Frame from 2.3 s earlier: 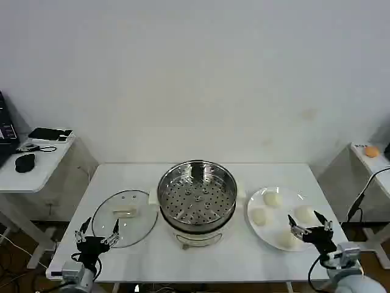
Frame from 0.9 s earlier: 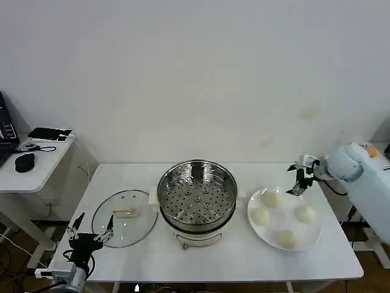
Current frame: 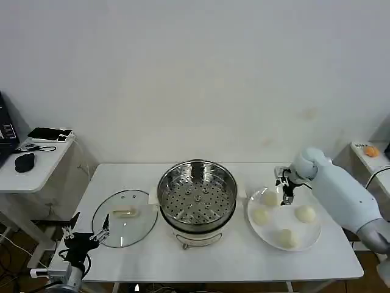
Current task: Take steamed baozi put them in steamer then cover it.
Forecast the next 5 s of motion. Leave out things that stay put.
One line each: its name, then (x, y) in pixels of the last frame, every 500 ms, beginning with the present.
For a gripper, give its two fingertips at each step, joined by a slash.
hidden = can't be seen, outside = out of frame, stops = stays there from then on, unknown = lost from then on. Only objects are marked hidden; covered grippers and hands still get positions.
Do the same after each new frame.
white baozi: (272, 199) (272, 199) (273, 197) (264, 180) (243, 163) (223, 166) (204, 170) (192, 174) (193, 179) stops
robot's left gripper: (82, 210)/(108, 212) (82, 211)/(108, 213) (81, 211)/(107, 213) (84, 210)/(109, 212) (81, 212)/(107, 214) (79, 214)/(105, 216) (79, 216)/(105, 217) (78, 218)/(104, 219) (79, 219)/(105, 220) (79, 218)/(105, 219) (83, 214)/(109, 215)
robot's right gripper: (276, 208)/(273, 191) (274, 209)/(271, 196) (274, 205)/(272, 192) (260, 180)/(257, 166) (222, 157)/(216, 142) (207, 164)/(193, 154) (202, 175)/(187, 169) (200, 182)/(185, 177) (201, 185)/(183, 177) (198, 173)/(181, 162) (229, 154)/(222, 133)

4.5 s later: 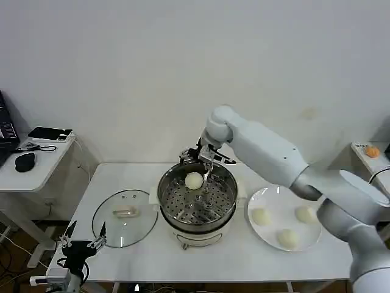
white baozi: (260, 216) (260, 216) (260, 216) (260, 216) (260, 216) (260, 216) (260, 216) (261, 216) (264, 202) (244, 179) (207, 164)
robot's left gripper: (79, 218)/(105, 219) (83, 214)/(109, 215) (87, 214)/(113, 215) (88, 215)/(113, 217) (88, 217)/(113, 219) (87, 218)/(112, 220) (86, 218)/(111, 220) (85, 218)/(111, 220) (88, 216)/(113, 218) (88, 213)/(113, 215) (84, 208)/(110, 210)
robot's right gripper: (198, 173)/(181, 162) (229, 154)/(222, 133) (266, 186)/(264, 165) (273, 217)/(271, 197) (268, 226)/(266, 207) (261, 226)/(259, 208) (260, 227)/(258, 209) (260, 226)/(259, 211) (266, 209)/(265, 193) (239, 176)/(238, 158) (195, 176)/(193, 158)

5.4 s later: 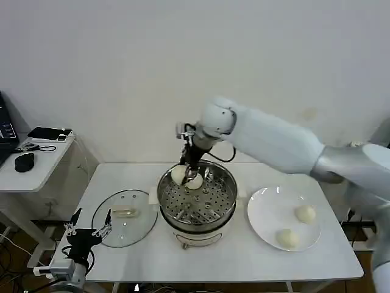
white baozi: (180, 175) (176, 188) (175, 194) (176, 198) stops
robot's left gripper: (84, 206)/(110, 207) (83, 206)/(109, 207) (83, 206)/(109, 207) (83, 206)/(110, 207) (85, 206)/(111, 207) (89, 207)/(115, 208) (93, 209)/(119, 210) (93, 210)/(118, 212) (93, 213)/(118, 215) stops
robot's right gripper: (175, 189)/(173, 173) (174, 201)/(172, 186) (175, 207)/(172, 191) (177, 205)/(173, 187) (201, 193)/(196, 173) (253, 201)/(248, 181) (287, 230)/(280, 210) (295, 247)/(289, 227) (292, 247)/(287, 228) (289, 248)/(284, 229) (286, 248)/(283, 231)

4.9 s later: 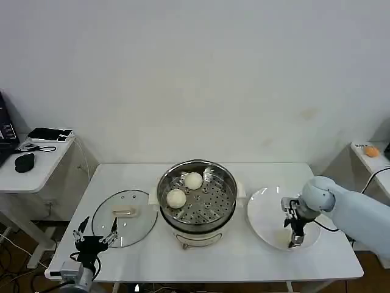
white baozi: (286, 238) (287, 235) (275, 208) (232, 165) (197, 171) (196, 183) (195, 195) (194, 206) (189, 212) (194, 214) (197, 214)
robot's left gripper: (91, 214)/(116, 215) (92, 213)/(116, 214) (93, 209)/(117, 210) (89, 209)/(114, 209) (88, 209)/(113, 210) (84, 209)/(110, 210) stops
robot's right gripper: (286, 248)/(282, 231) (287, 245)/(284, 228) (273, 210)/(269, 193) (221, 171)/(214, 155) (197, 188)/(186, 175) (208, 208)/(194, 198) (207, 214)/(192, 207) (199, 213)/(184, 208) (196, 220)/(180, 216) (204, 220)/(187, 216) (208, 222)/(186, 218)

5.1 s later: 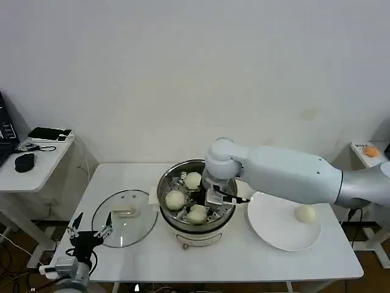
white baozi: (305, 214) (305, 214) (305, 214) (305, 214) (305, 214) (305, 214) (305, 214) (305, 214) (305, 211) (305, 204) (280, 197)
robot's left gripper: (85, 210)/(110, 210) (86, 209)/(111, 208) (91, 205)/(116, 206) (97, 205)/(121, 207) (97, 207)/(120, 209) (94, 209)/(118, 211) (95, 210)/(118, 212) (95, 210)/(118, 212) (95, 210)/(118, 212) (96, 209)/(120, 211) (97, 206)/(121, 208)
robot's right gripper: (208, 222)/(186, 217) (210, 206)/(189, 198) (238, 183)/(227, 163) (279, 190)/(276, 170) (296, 211)/(292, 192) (300, 221)/(295, 203) (307, 224)/(302, 206) (307, 225)/(302, 207) (307, 224)/(302, 209) (305, 216)/(302, 202) (273, 183)/(270, 167)

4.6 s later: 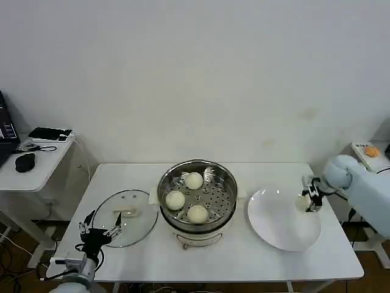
white baozi: (305, 203) (273, 195) (242, 188) (210, 180) (212, 186) (213, 190) stops
robot's left gripper: (97, 208)/(120, 210) (97, 206)/(121, 208) (96, 203)/(120, 205) (94, 199)/(119, 200) (94, 199)/(118, 201) (94, 201)/(119, 203) (94, 202)/(118, 204) (95, 206)/(119, 208) (99, 208)/(123, 210) (98, 203)/(120, 211) (116, 205)/(126, 218)
robot's right gripper: (304, 212)/(300, 197) (262, 176)/(259, 160) (219, 175)/(217, 158) (208, 192)/(205, 176) (212, 197)/(209, 181) (214, 201)/(210, 183) (215, 192)/(211, 173) (207, 149)/(212, 128) (234, 135)/(252, 119) (265, 169)/(287, 162) (282, 184)/(306, 180)

